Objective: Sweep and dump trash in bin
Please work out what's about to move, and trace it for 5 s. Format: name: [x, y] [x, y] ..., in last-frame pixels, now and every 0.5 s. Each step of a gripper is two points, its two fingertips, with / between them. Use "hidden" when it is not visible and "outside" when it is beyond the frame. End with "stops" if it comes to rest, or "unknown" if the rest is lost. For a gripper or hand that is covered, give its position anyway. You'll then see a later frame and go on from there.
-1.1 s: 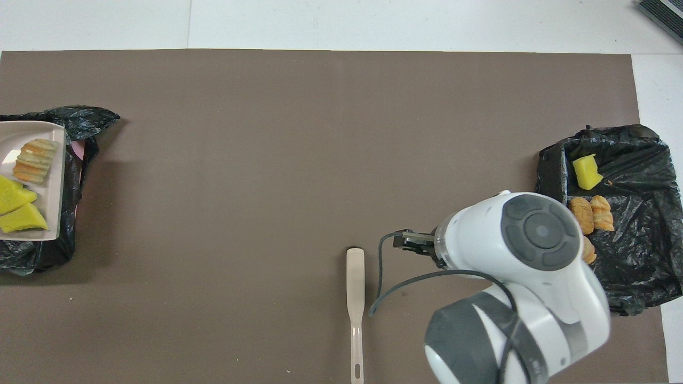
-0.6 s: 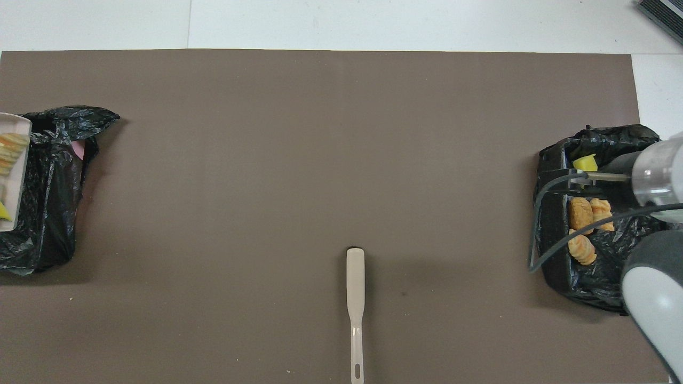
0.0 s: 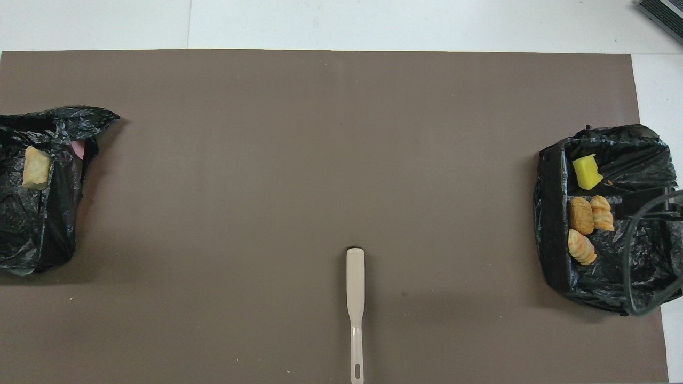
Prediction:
beige dustpan: hidden hidden hidden hidden [70, 151] [173, 172] [249, 181] [316, 168] [333, 164] [344, 165] [347, 165]
robot's left gripper: outside outside outside outside outside [105, 193]/[98, 178] [208, 223]/[196, 213] [291, 220]/[277, 214] [327, 210]/[314, 207] [346, 205]/[333, 204] [357, 193]/[319, 193]

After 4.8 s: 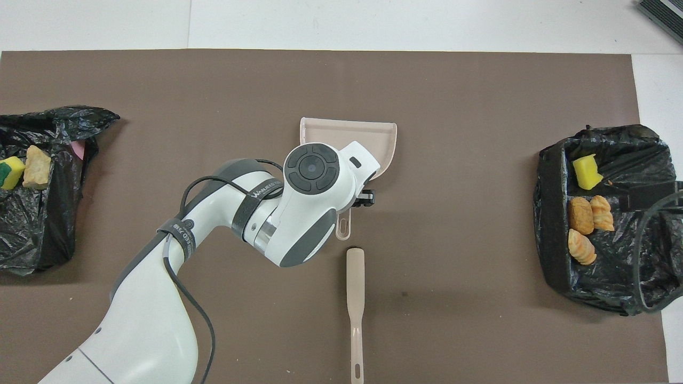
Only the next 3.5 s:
robot's left gripper: [356, 200]/[331, 200] [327, 178]/[286, 181] [268, 150]/[224, 149] [185, 136]/[138, 127] [111, 145]/[59, 137] [70, 175]/[10, 171] [62, 190]/outside [65, 191]/[4, 190]

